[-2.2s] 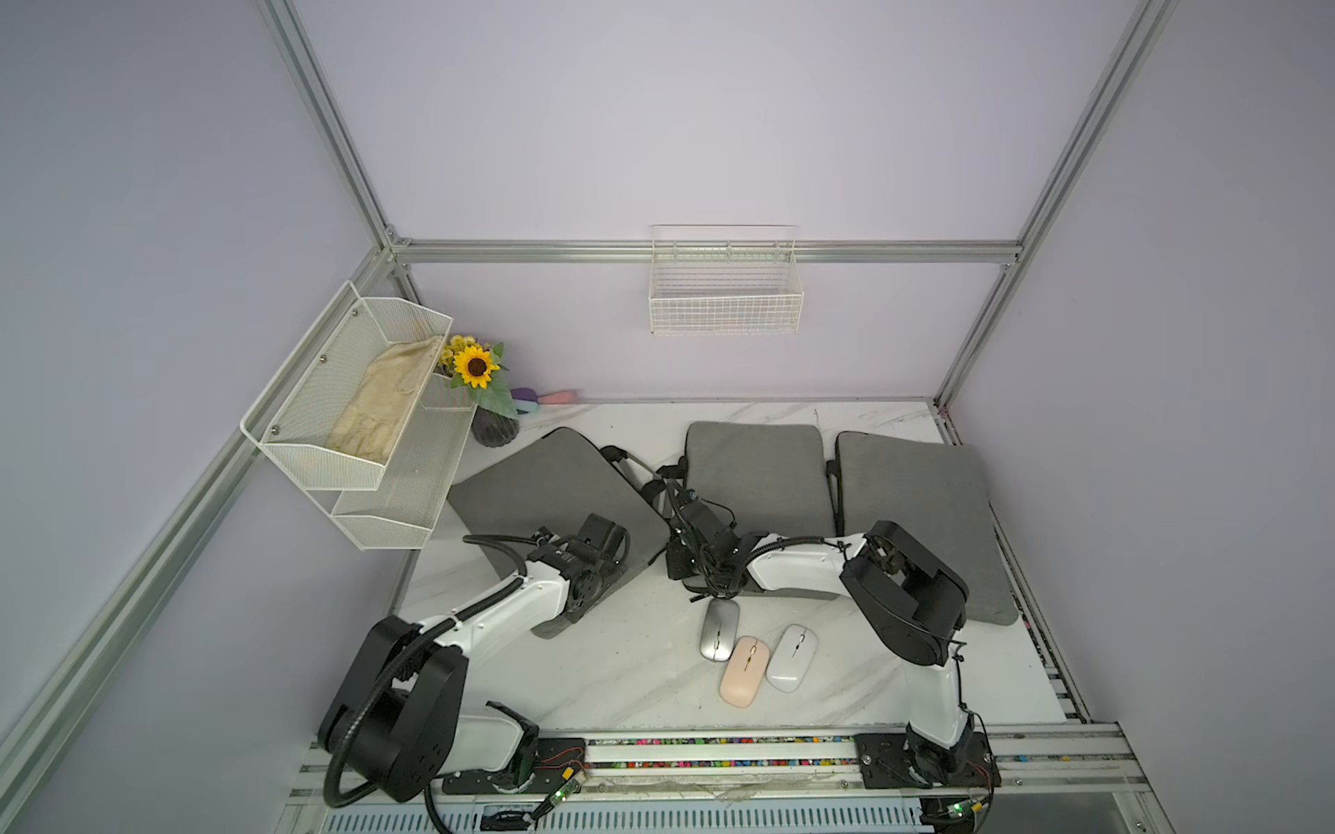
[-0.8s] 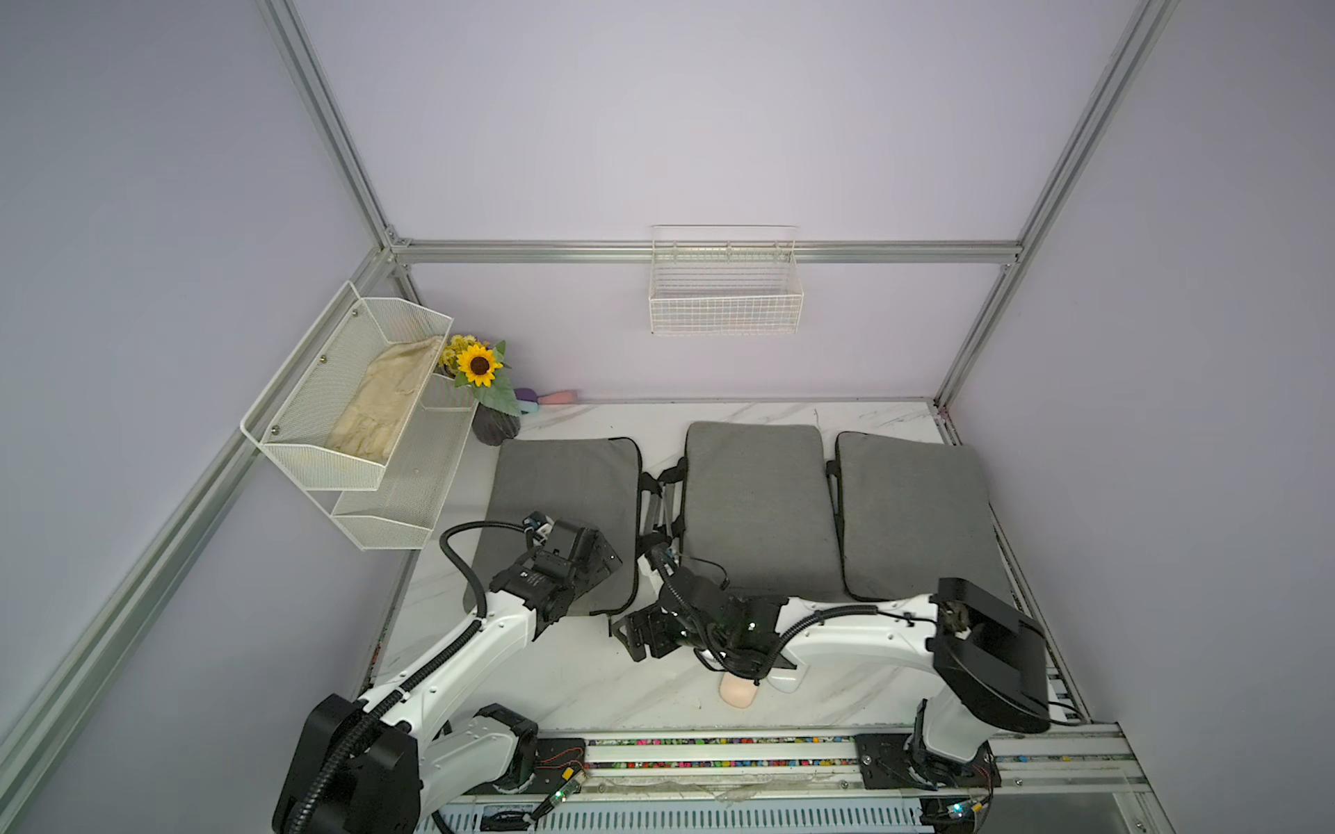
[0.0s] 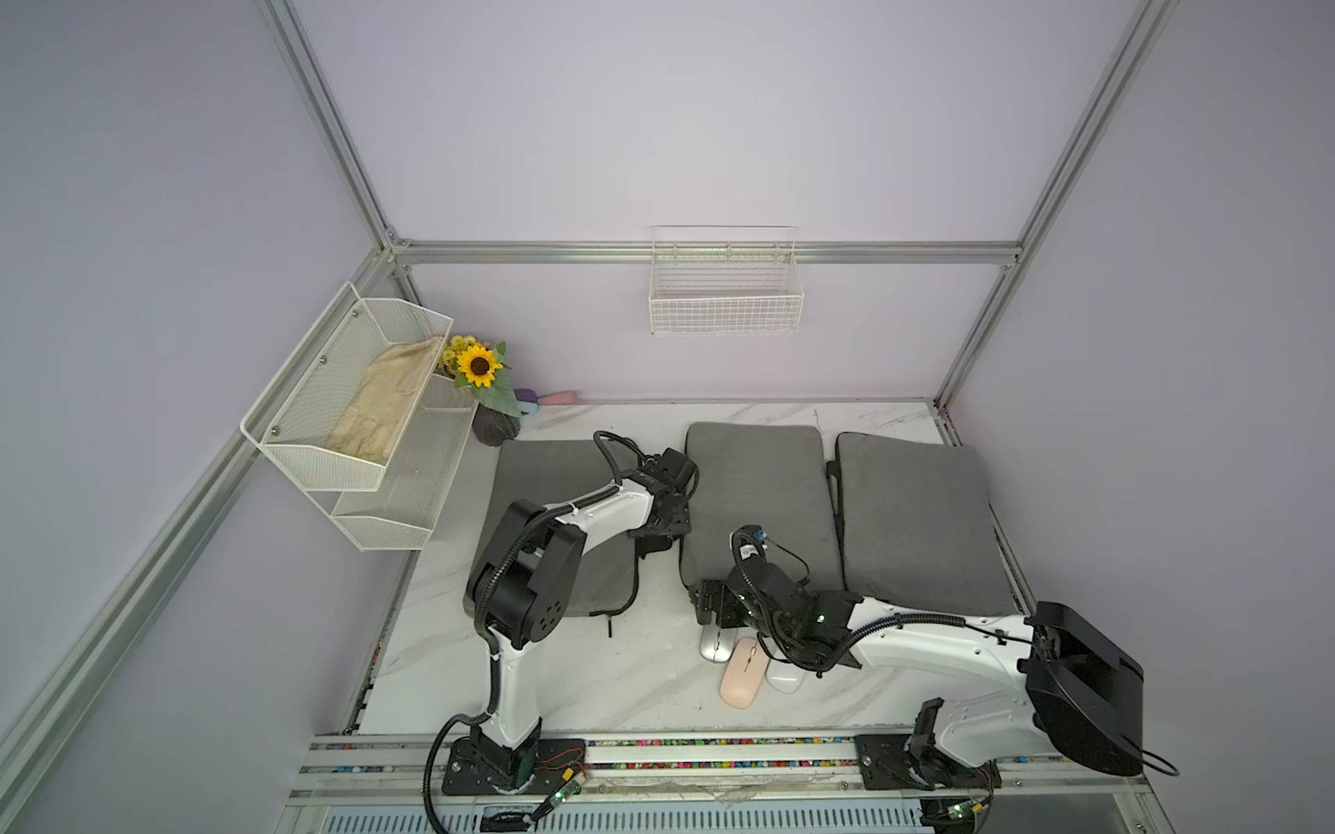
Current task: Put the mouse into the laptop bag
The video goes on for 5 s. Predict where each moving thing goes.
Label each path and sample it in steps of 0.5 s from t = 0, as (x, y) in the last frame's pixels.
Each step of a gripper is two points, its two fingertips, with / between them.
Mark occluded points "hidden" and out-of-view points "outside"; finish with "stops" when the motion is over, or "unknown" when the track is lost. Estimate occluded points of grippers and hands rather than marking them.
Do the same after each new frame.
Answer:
silver computer mouse: (720, 628) (720, 628) (720, 628) (718, 629) (711, 637) hidden hidden (649, 521) (640, 507) (632, 507) (627, 509)
robot's left gripper: (643, 524)/(679, 521) (664, 516)/(670, 516) (658, 517)/(659, 517) (588, 509)/(589, 508) stops
robot's right gripper: (692, 586)/(738, 584) (692, 587)/(737, 585) (695, 590)/(741, 588) (691, 604)/(738, 604) (670, 619)/(717, 617) (675, 636)/(711, 631) (663, 628)/(693, 623) (637, 521)/(665, 522) (628, 489)/(651, 494) (610, 490)/(638, 498) (629, 500)/(645, 504)

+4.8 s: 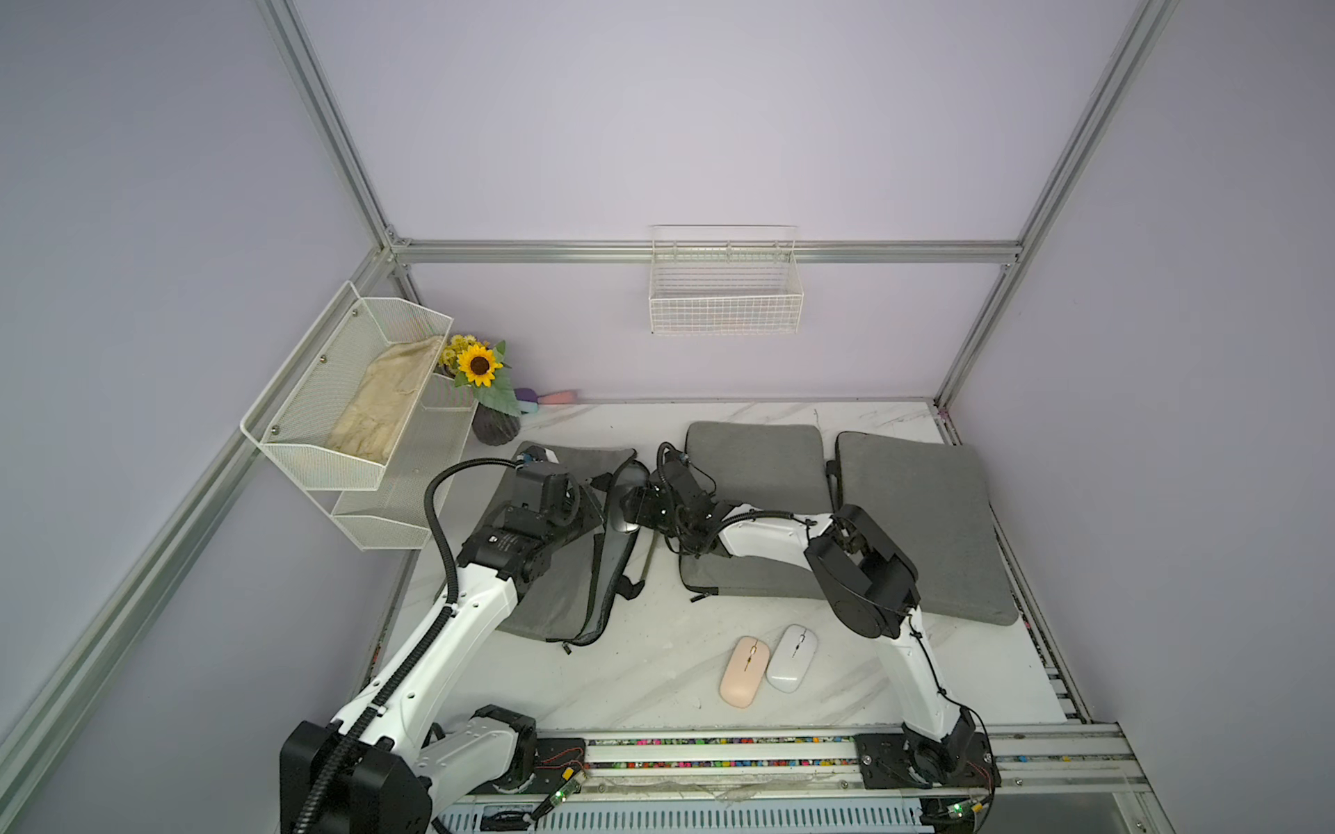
robot's left gripper: (592, 502)/(593, 502) (591, 501)/(592, 501) (591, 503)/(592, 503) (550, 521)/(594, 490) (503, 618)/(539, 568) (511, 644)/(545, 594) (512, 638)/(544, 589) (489, 630)/(528, 583) stops
robot's right gripper: (620, 501)/(646, 507) (640, 512)/(642, 513) (627, 518)/(627, 518) (649, 529)/(665, 533) (584, 591)/(602, 589) (611, 545)/(620, 545) (613, 554)/(641, 552) (578, 635)/(605, 632) (574, 613)/(600, 613) (579, 600)/(590, 601) (589, 600)/(592, 600)

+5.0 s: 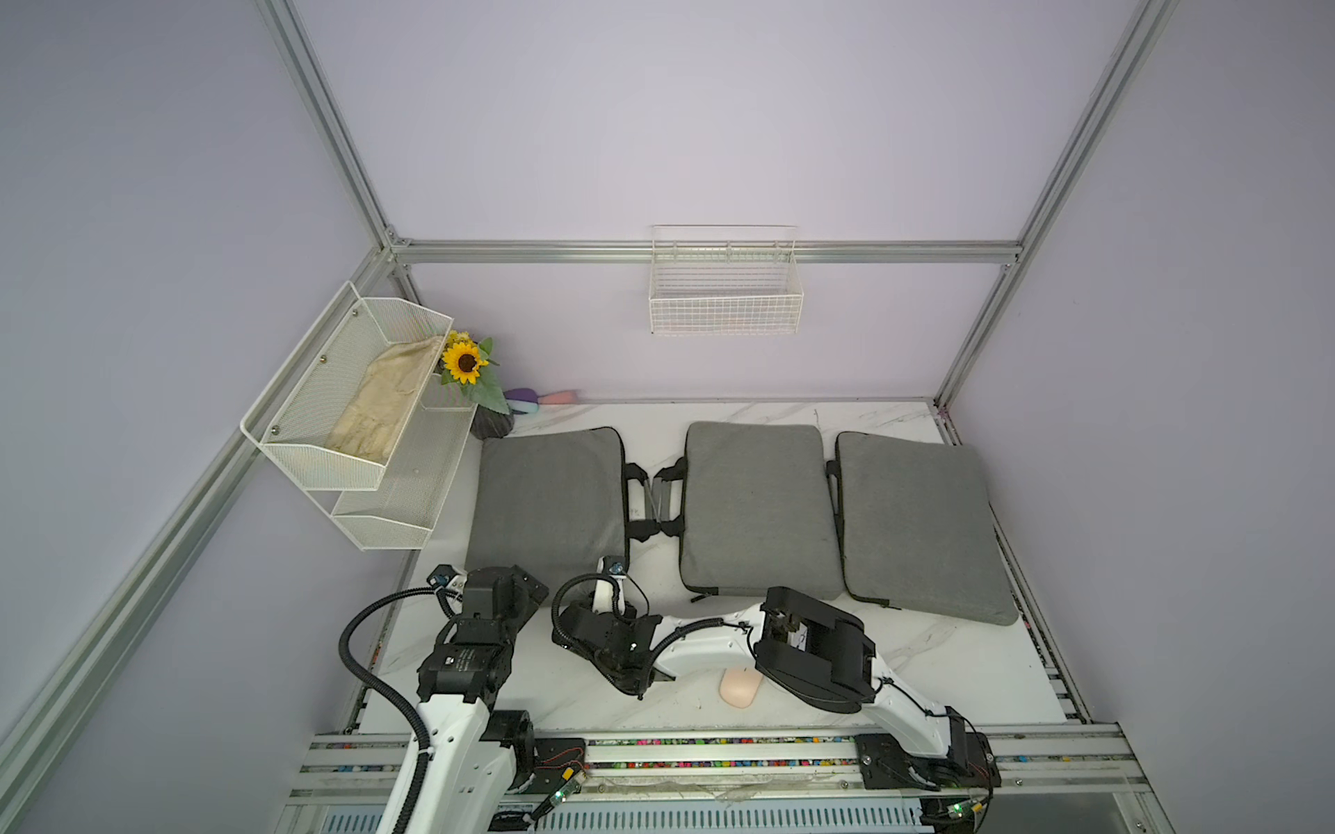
robot's left gripper: (488, 623)/(527, 578) (537, 626)/(568, 584) (562, 624)/(581, 592) (560, 620)/(561, 618) (551, 623)/(552, 621) (522, 622)/(532, 611) (525, 643)/(549, 605) (538, 642)/(546, 625) (539, 637)/(540, 635) (538, 633)/(539, 631) (518, 655)/(540, 620)
robot's right gripper: (589, 600)/(592, 600) (599, 614)/(600, 614) (582, 636)/(583, 635) (593, 640)/(594, 640) (599, 643)/(599, 642) (559, 661)/(559, 661) (549, 672)/(549, 672) (550, 674)/(551, 674) (580, 643)/(580, 642) (586, 631)/(586, 631) (550, 642)/(550, 642)

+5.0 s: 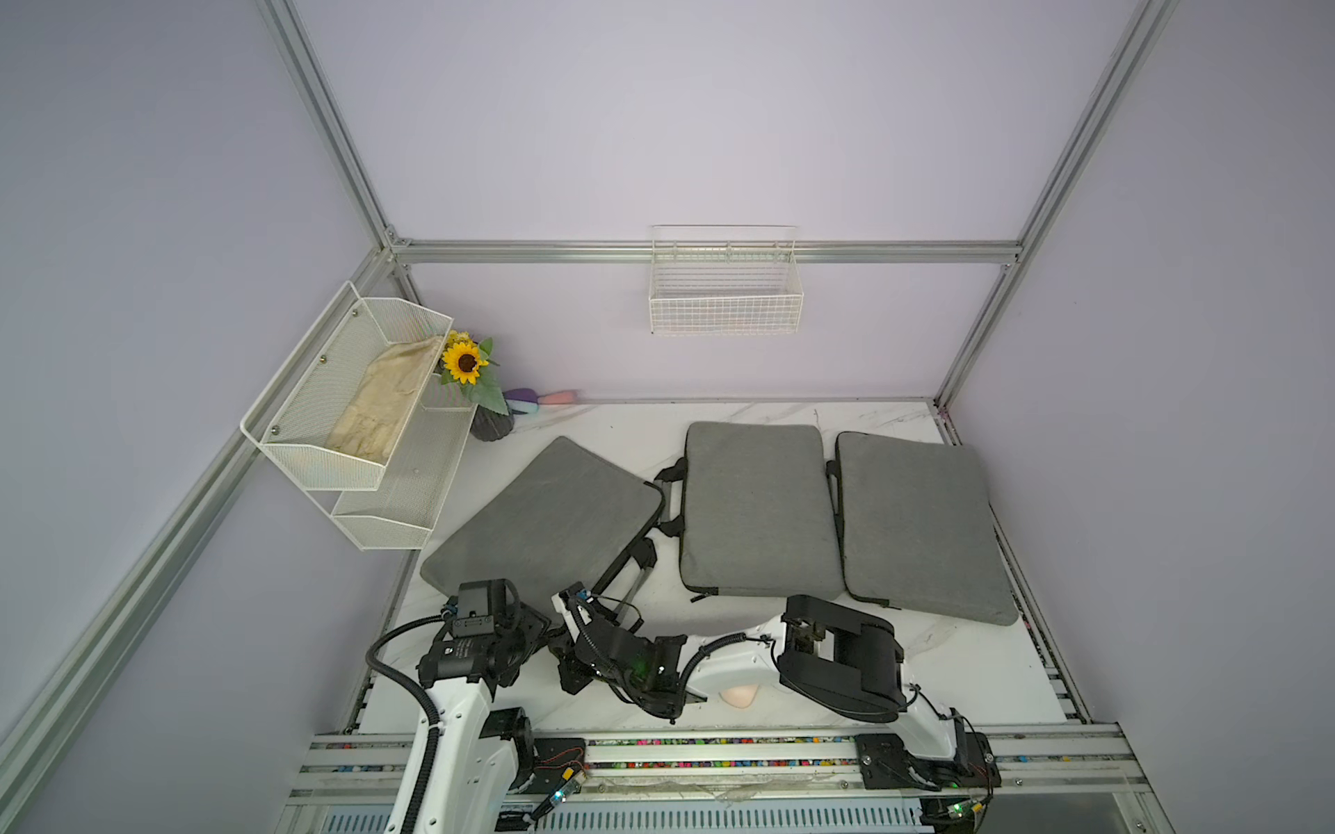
robot's left gripper: (518, 655)/(540, 620) (520, 652)/(528, 639) (520, 643)/(521, 641) (518, 638)/(518, 637) (515, 622)/(516, 620) (514, 611)/(514, 610) stops
robot's right gripper: (550, 642)/(550, 642) (548, 643)/(548, 643) (563, 616)/(563, 616) (619, 582)/(619, 582) (585, 629)/(598, 621) (561, 642)/(582, 628) (560, 621)/(581, 606) (545, 606)/(565, 592) (566, 603)/(574, 598) (570, 599)/(571, 599) (615, 578)/(616, 578)

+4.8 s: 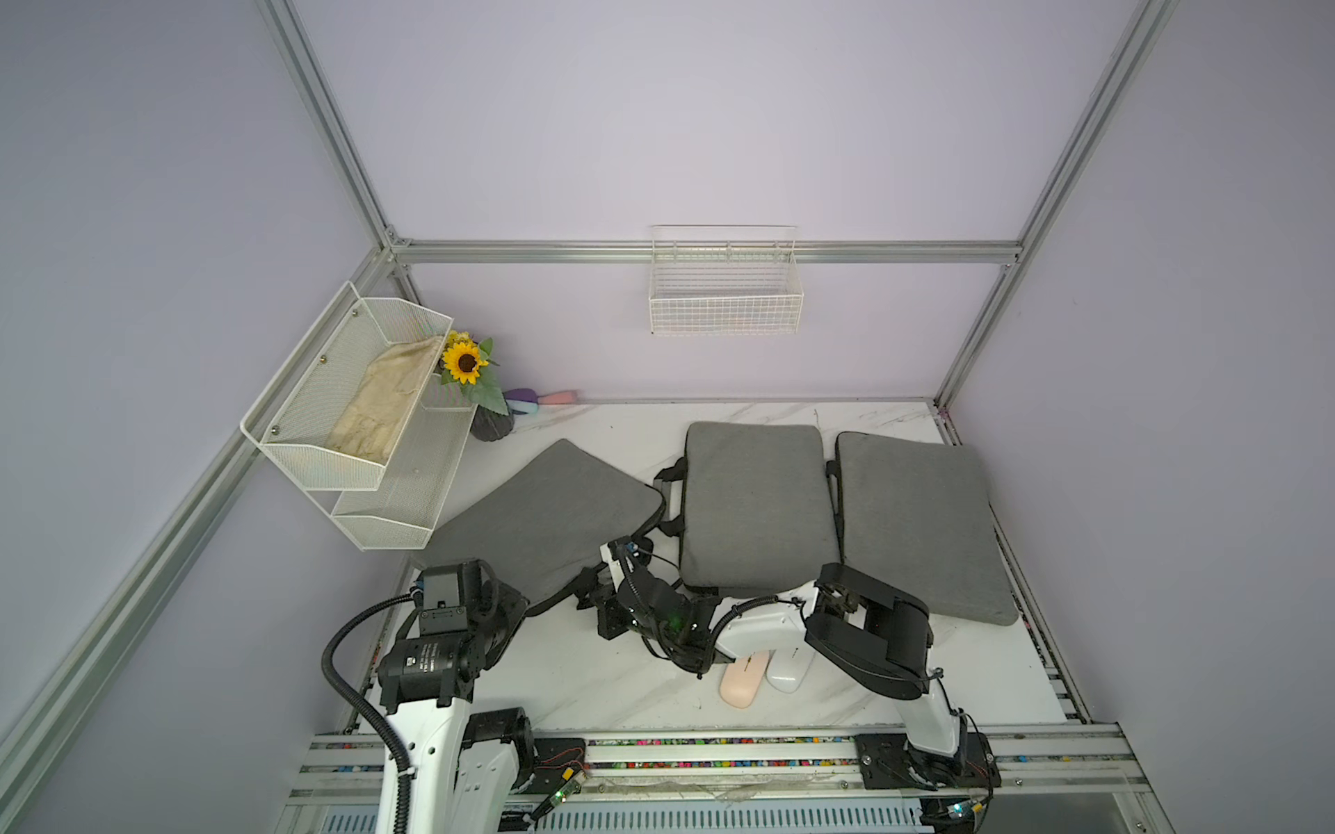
grey laptop bag: (540, 536) (533, 546) (528, 552) (525, 554) (522, 556) (521, 557) (521, 557) (539, 554) (558, 544) stops
robot's left gripper: (514, 608)/(515, 606) (498, 622)/(498, 621) (472, 635)/(473, 633) (490, 612)/(509, 568) (544, 634)/(568, 587) (548, 618)/(549, 617) (546, 618)/(546, 616) (539, 618)/(540, 617) (532, 603)/(536, 599) (521, 590)/(544, 563) (544, 636)/(567, 602)
robot's right gripper: (593, 591)/(593, 591) (633, 575)/(634, 575) (644, 582)/(644, 582) (598, 621)/(598, 621) (581, 632)/(581, 632) (588, 642)/(589, 642) (624, 623)/(625, 623) (603, 678)/(603, 678) (567, 681)/(567, 681) stops

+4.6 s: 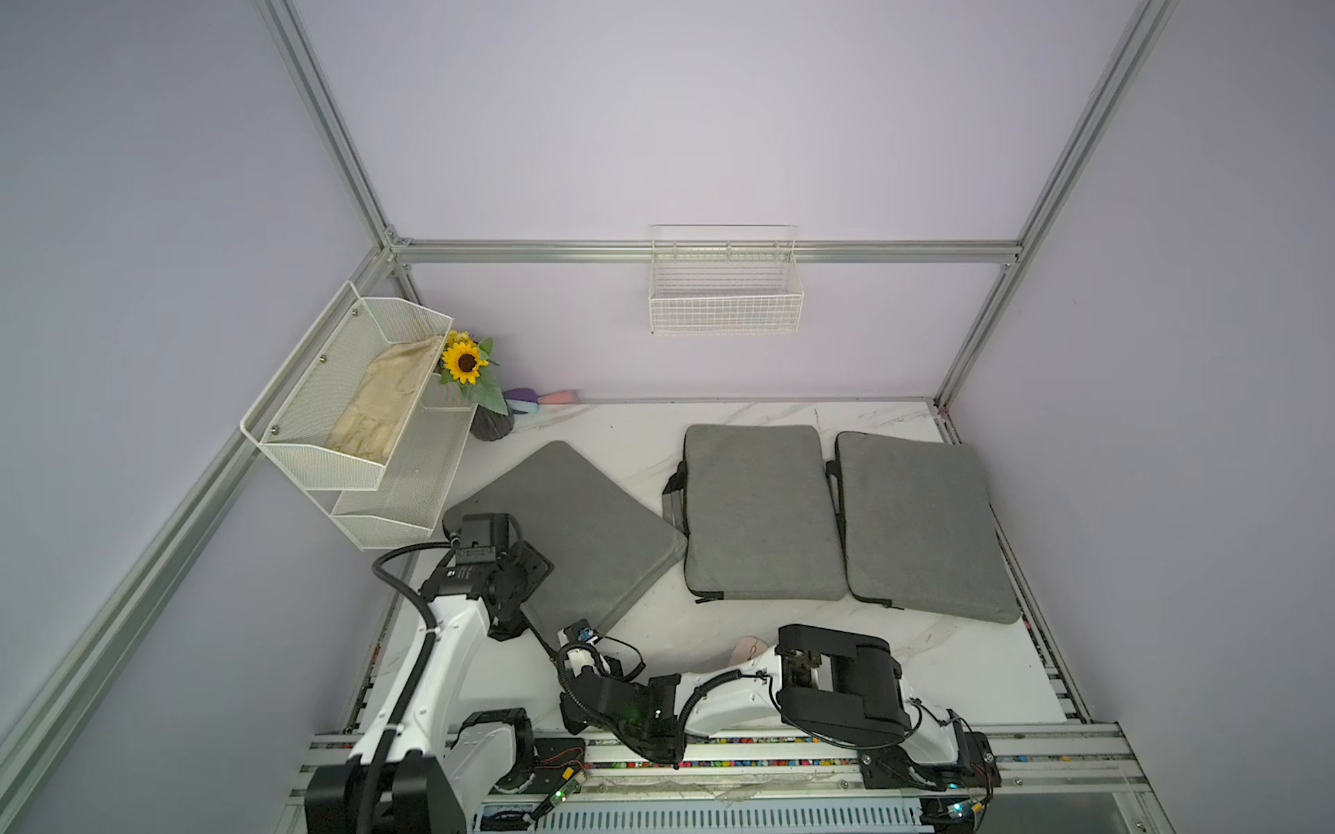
grey laptop bag: (563, 540) (562, 542) (562, 543) (561, 544) (560, 544) (557, 542) (551, 550) (551, 553) (531, 559) (512, 565) (501, 569)
grey laptop bag: (759, 513) (759, 513) (759, 513) (759, 513) (759, 513) (759, 513) (759, 513) (759, 513) (737, 527) (714, 542) (707, 544)
robot's left gripper: (522, 592)/(545, 564) (546, 641)/(568, 606) (534, 664)/(563, 621) (544, 635)/(549, 627) (546, 632)/(546, 631) (544, 628)/(545, 627) (531, 636)/(532, 635) (528, 641)/(528, 640) (502, 658)/(515, 639) (480, 614)/(520, 569) (519, 630)/(558, 586)
robot's right gripper: (558, 680)/(558, 680) (557, 680)/(557, 680) (556, 672)/(556, 672) (559, 670)/(560, 669) (583, 673)/(584, 673) (605, 646)/(606, 646) (611, 569)/(652, 559) (624, 506)/(661, 501) (625, 536)/(651, 532) (572, 604)/(601, 594) (587, 564)/(617, 558)

